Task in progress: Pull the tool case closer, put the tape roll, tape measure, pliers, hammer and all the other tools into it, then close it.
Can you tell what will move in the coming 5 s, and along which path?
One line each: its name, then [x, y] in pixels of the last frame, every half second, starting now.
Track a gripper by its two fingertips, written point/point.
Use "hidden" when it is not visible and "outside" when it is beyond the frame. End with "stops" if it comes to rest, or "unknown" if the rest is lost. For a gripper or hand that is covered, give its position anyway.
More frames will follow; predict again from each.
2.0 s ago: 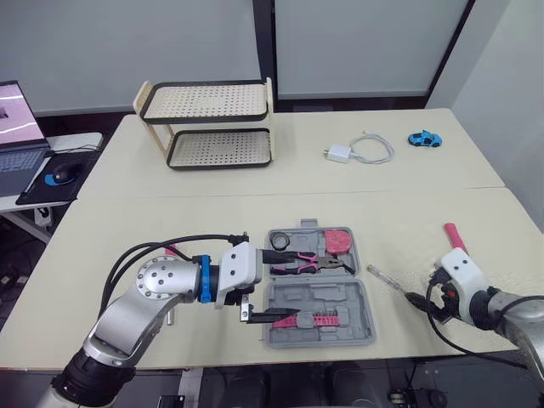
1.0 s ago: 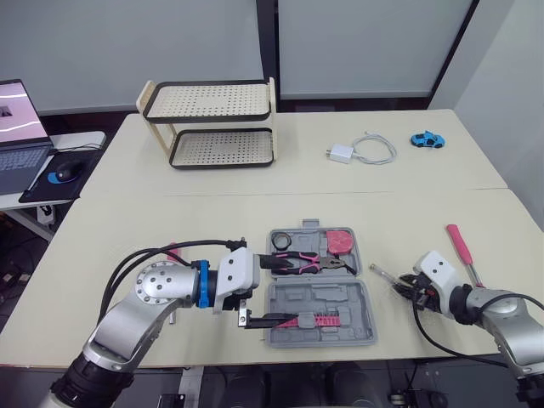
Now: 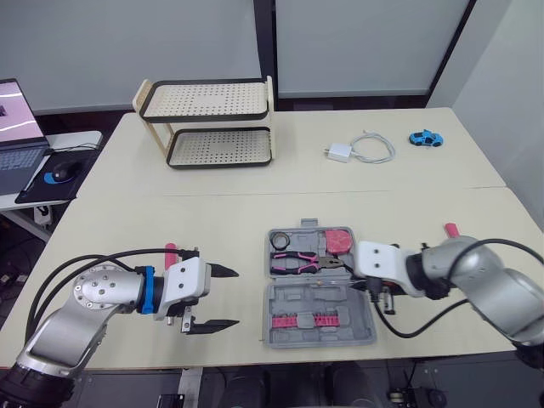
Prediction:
clear voltage tester screwdriver: [342, 284] [314, 288] [309, 290] [308, 288] [307, 286] stops
left gripper: [239, 275]/[240, 321] [243, 277]/[243, 325] [245, 277]/[246, 324] [247, 277]/[248, 324] [248, 278]/[250, 324] [250, 278]/[251, 324] [249, 279]/[251, 324] [243, 270]/[248, 314] [156, 264]/[179, 290] [90, 286]/[125, 297] [96, 300]/[132, 309]
right gripper: [351, 280]/[349, 286] [315, 285]/[314, 291] [310, 286]/[309, 293] [307, 283]/[306, 289] [304, 280]/[303, 285] [301, 278]/[301, 282] [303, 280]/[303, 284] [300, 270]/[299, 274] [404, 265]/[402, 269] [512, 292]/[509, 294] [518, 317]/[515, 318]

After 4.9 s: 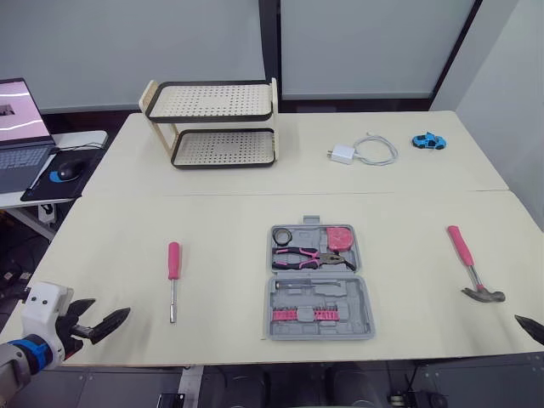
pink-handled claw hammer: [469, 264] [469, 264] [469, 264] [469, 264] [469, 264] [469, 264] [455, 262] [411, 264] [402, 268] [403, 267] [406, 265]
left gripper: [95, 299]/[131, 309] [101, 302]/[135, 313] [162, 278]/[188, 303] [216, 258]/[234, 297] [245, 257]/[256, 302] [273, 256]/[278, 307] [283, 255]/[286, 306] [281, 255]/[284, 306] [279, 258]/[282, 309] [275, 261]/[278, 312] [265, 260]/[268, 310]
right gripper: [517, 315]/[514, 316] [522, 322]/[519, 323] [528, 294]/[506, 303] [527, 272]/[493, 287] [503, 272]/[481, 289] [480, 273]/[469, 291] [458, 271]/[453, 293] [416, 272]/[408, 295] [403, 275]/[397, 292] [399, 281]/[395, 292] [408, 276]/[404, 284]

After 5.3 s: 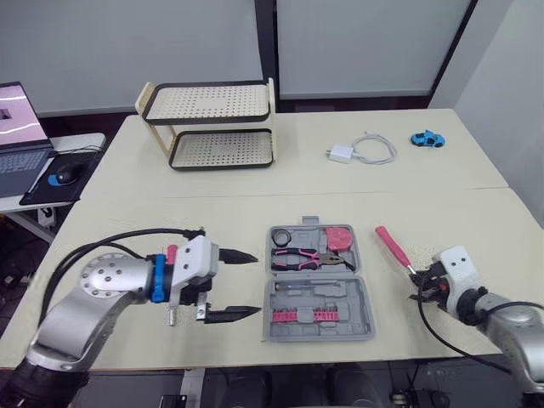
pink-handled claw hammer: [408, 264] [367, 289] [327, 299] [318, 299] stops
left gripper: [258, 260]/[262, 309] [221, 278]/[222, 326] [231, 286]/[228, 337] [233, 286]/[230, 337] [237, 283]/[234, 335] [240, 282]/[238, 333] [241, 281]/[239, 332] [241, 280]/[240, 331] [209, 266]/[218, 308] [139, 272]/[164, 295] [71, 300]/[109, 306]
right gripper: [413, 274]/[409, 279] [387, 287]/[384, 295] [343, 295]/[342, 302] [332, 294]/[331, 300] [330, 295]/[329, 301] [320, 279]/[321, 298] [314, 290]/[314, 298] [313, 296]/[313, 300] [339, 280]/[338, 284] [402, 273]/[399, 283] [462, 270]/[454, 299]

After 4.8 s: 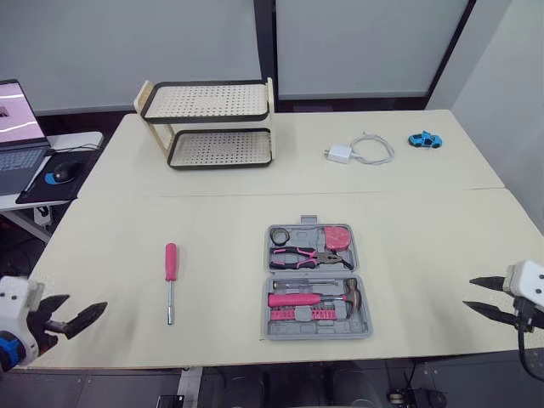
pink-handled screwdriver: [172, 280] [172, 280] [172, 280] [172, 280] [177, 278] [189, 277] [208, 283] [219, 288] [220, 289] stops
left gripper: [70, 296]/[108, 303] [74, 305]/[110, 311] [110, 304]/[145, 312] [144, 269]/[181, 263] [165, 268]/[201, 264] [182, 267]/[202, 266] [204, 272]/[218, 272] [209, 269]/[225, 276] [202, 259]/[219, 278] [195, 249]/[214, 280] [218, 256]/[199, 287]
right gripper: [469, 281]/[462, 302] [452, 254]/[441, 296] [412, 253]/[413, 302] [377, 248]/[381, 297] [373, 251]/[377, 300] [377, 256]/[380, 305] [378, 258]/[381, 307] [374, 259]/[377, 309] [369, 261]/[370, 313] [363, 263]/[363, 316] [349, 269]/[344, 319]

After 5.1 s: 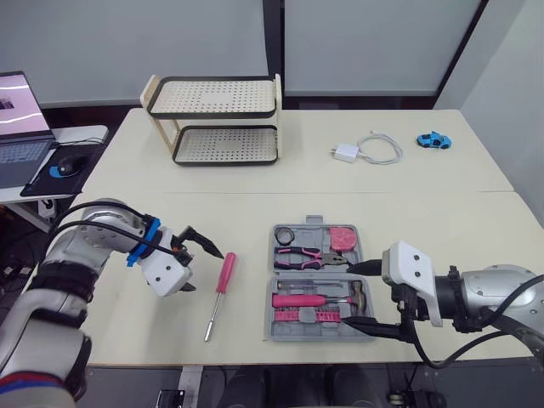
pink-handled screwdriver: [222, 292] [217, 294] [225, 290] [210, 277] [202, 261] [199, 264] [196, 275] [196, 280] [199, 282] [204, 283] [204, 285]
left gripper: [224, 258]/[196, 289] [241, 279]/[205, 286] [232, 280]/[219, 279] [217, 271]/[205, 271] [208, 256]/[198, 262] [204, 259]/[196, 267] [200, 270]/[194, 279] [198, 272]/[201, 281] [199, 273]/[209, 282] [196, 274]/[214, 285] [189, 271]/[213, 290]
right gripper: [346, 270]/[340, 320] [338, 275]/[332, 323] [338, 278]/[332, 327] [337, 276]/[330, 326] [333, 271]/[325, 319] [330, 267]/[323, 314] [330, 267]/[323, 313] [326, 269]/[320, 316] [321, 267]/[316, 316] [318, 262]/[313, 312] [318, 260]/[312, 309]

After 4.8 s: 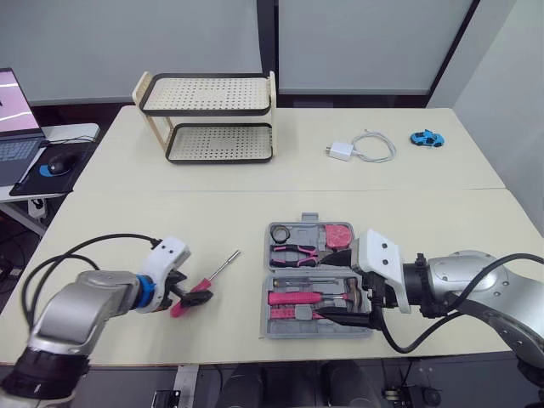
pink-handled screwdriver: [204, 285] [204, 285] [207, 283] [208, 284] [254, 299] [302, 318] [319, 323] [320, 330] [323, 329] stops
left gripper: [187, 276]/[213, 293] [191, 263]/[213, 286] [197, 273]/[218, 294] [208, 277]/[218, 286] [248, 291]/[254, 304] [293, 309]/[295, 326] [316, 315]/[318, 329] [319, 322]/[320, 336] [321, 322]/[322, 336] [320, 314]/[322, 336] [319, 306]/[321, 336]
right gripper: [319, 262]/[314, 311] [316, 257]/[309, 305] [316, 257]/[309, 305] [317, 259]/[309, 308] [353, 276]/[350, 327] [383, 289]/[383, 343] [381, 289]/[382, 343] [379, 290]/[380, 344] stops

